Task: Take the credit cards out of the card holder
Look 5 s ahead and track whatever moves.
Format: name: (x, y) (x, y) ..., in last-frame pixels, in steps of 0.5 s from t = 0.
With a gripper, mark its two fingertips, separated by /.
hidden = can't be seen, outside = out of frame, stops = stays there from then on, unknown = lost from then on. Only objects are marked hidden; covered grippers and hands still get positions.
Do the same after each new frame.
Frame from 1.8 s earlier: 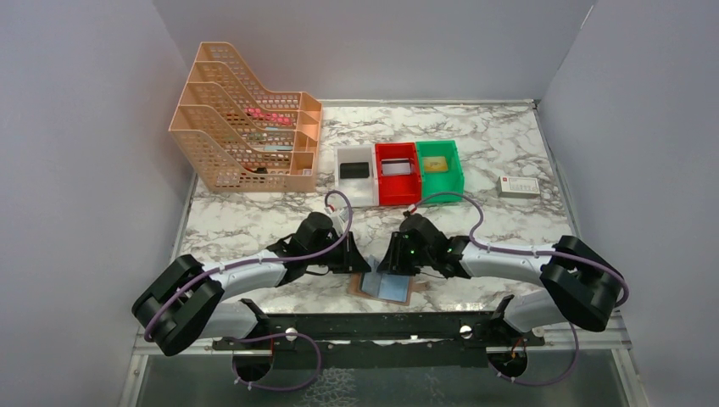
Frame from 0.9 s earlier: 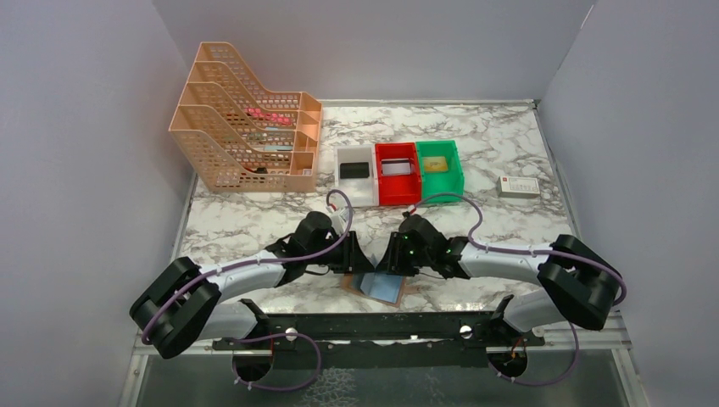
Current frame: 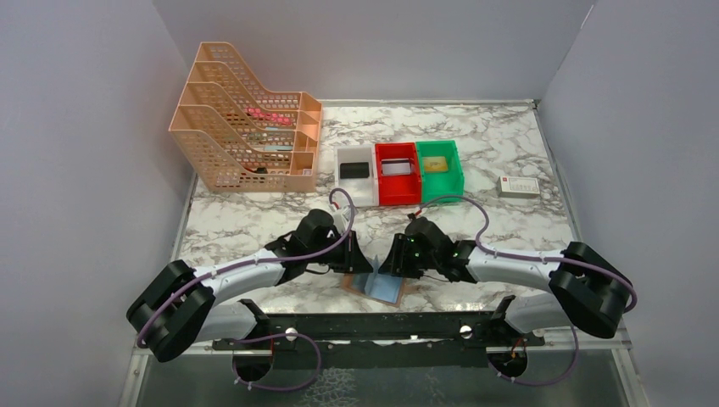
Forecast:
robot's left gripper: (372, 269)/(373, 269) (375, 272)/(378, 272) (376, 272)/(380, 273) (367, 272)/(372, 273) (354, 267)/(363, 268) (362, 255)/(373, 258) (369, 274)/(379, 276) (366, 276)/(376, 277) (370, 275)/(372, 275) (365, 272)/(365, 272) (361, 271)/(361, 271)
robot's right gripper: (380, 270)/(391, 273) (380, 267)/(392, 270) (385, 266)/(398, 270) (389, 270)/(402, 274) (394, 268)/(408, 272) (389, 276)/(399, 278) (392, 278)/(397, 279) (392, 278)/(393, 278) stops

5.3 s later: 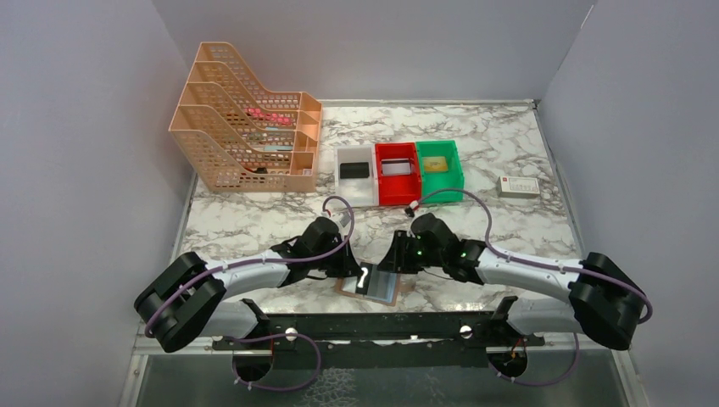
black credit card: (372, 280) (368, 279) (365, 278) (356, 262) (354, 249) (359, 245) (363, 233) (364, 208) (366, 184) (366, 169) hidden
robot's left gripper: (361, 271)/(361, 271) (362, 272)/(362, 272) (366, 274)/(368, 274) (359, 258)/(359, 258) (345, 244)/(345, 244) (356, 234)/(356, 234) (360, 237)/(360, 237) (359, 236)/(359, 236) (327, 227)/(346, 222) (296, 236)/(322, 227) (290, 234)/(317, 226)
robot's right gripper: (378, 268)/(385, 268) (375, 276)/(383, 278) (372, 276)/(379, 278) (377, 275)/(383, 276) (377, 250)/(391, 251) (365, 241)/(375, 241) (366, 241)/(369, 241) (368, 246)/(368, 246) (369, 215)/(369, 215) (366, 168)/(366, 168) (359, 160)/(359, 160)

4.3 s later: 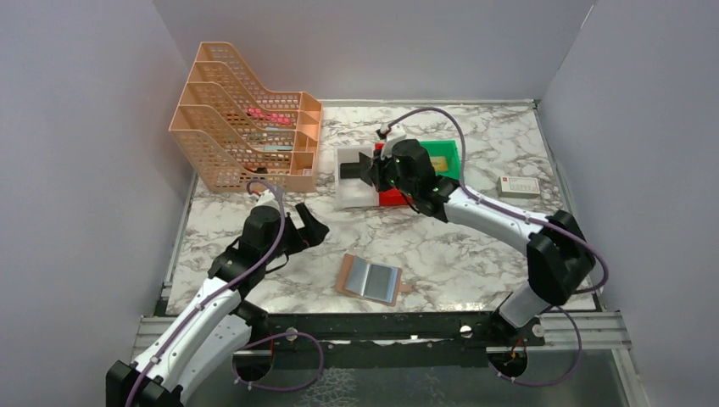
robot's left gripper: (300, 236)/(326, 227) (290, 234)/(318, 226) (289, 234)/(317, 225) (289, 233)/(316, 225) (289, 233)/(316, 225) (305, 236)/(331, 231) (353, 249)/(370, 252) (367, 269)/(386, 276) (369, 272)/(390, 282) (371, 275)/(388, 285) (373, 276)/(382, 281)
robot's right gripper: (368, 173)/(368, 173) (360, 162)/(360, 162) (360, 162)/(360, 162) (360, 168)/(361, 167) (354, 175)/(357, 169) (362, 179)/(369, 174) (391, 269)/(396, 269) (400, 264)/(405, 265) (422, 255)/(428, 258) stops

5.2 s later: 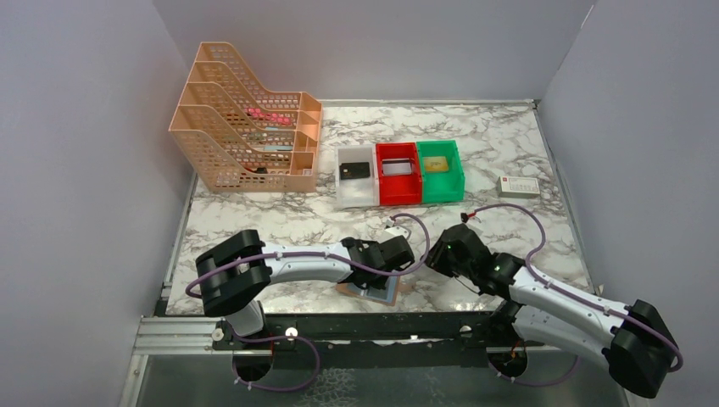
brown card holder with blue sleeves: (368, 284) (365, 281) (361, 277) (358, 275) (357, 277) (359, 279) (358, 277) (357, 277) (357, 273) (367, 262) (371, 257)
black credit card: hidden hidden hidden hidden hidden (350, 269) (349, 267) (348, 266) (347, 264) (357, 257) (361, 255)
robot's left gripper: (376, 277)/(379, 278) (377, 277)/(377, 277) (365, 265)/(365, 265) (361, 266)/(361, 266) (351, 263)/(357, 264) (321, 243)/(340, 243) (330, 250)/(348, 253) (317, 243)/(339, 242) (314, 241)/(336, 239) (325, 243)/(346, 242) (342, 247)/(357, 248)
robot's right gripper: (423, 258)/(429, 261) (416, 259)/(423, 261) (390, 261)/(396, 262) (373, 269)/(376, 269) (358, 270)/(361, 270) (345, 267)/(347, 267) (360, 270)/(363, 270) (341, 308)/(344, 306) (351, 299)/(354, 297) (378, 281)/(381, 279) (385, 268)/(391, 267)

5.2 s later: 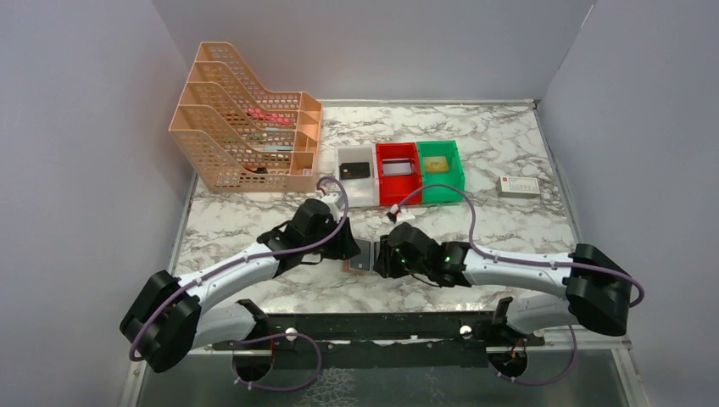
black credit card: (361, 255) (362, 256) (364, 257) (365, 257) (367, 257) (368, 257) (370, 257) (371, 257) (372, 256) (377, 256) (381, 258)
robot's right gripper: (375, 266)/(382, 264) (366, 255)/(373, 255) (365, 260)/(371, 260) (367, 259)/(374, 260) (371, 258)/(378, 259) (373, 253)/(379, 253) (374, 259)/(381, 260) (374, 258)/(380, 259) (379, 258)/(379, 258) (386, 257)/(386, 257) (391, 259)/(391, 259)

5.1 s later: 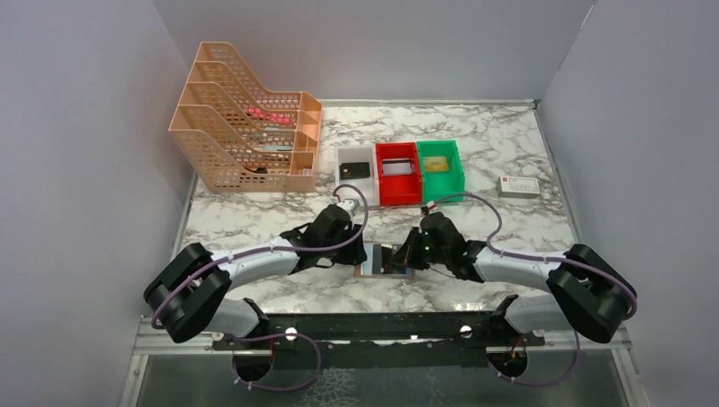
black credit card: (382, 259) (386, 259) (386, 259) (386, 258) (395, 250) (395, 226) (367, 183) hidden hidden hidden (354, 172)
robot's left gripper: (354, 254)/(366, 256) (373, 260)/(379, 261) (373, 264)/(373, 264) (373, 263)/(373, 263) (366, 262)/(367, 263) (327, 229)/(354, 230) (289, 217)/(322, 215) (275, 216)/(310, 215) stops
robot's right gripper: (391, 260)/(391, 260) (391, 261)/(391, 261) (388, 259)/(390, 261) (385, 258)/(386, 258) (399, 252)/(399, 252) (402, 231)/(402, 231) (371, 186)/(371, 186) (355, 167)/(355, 167) (356, 167)/(356, 167) (356, 172)/(358, 164) (355, 166)/(360, 156)

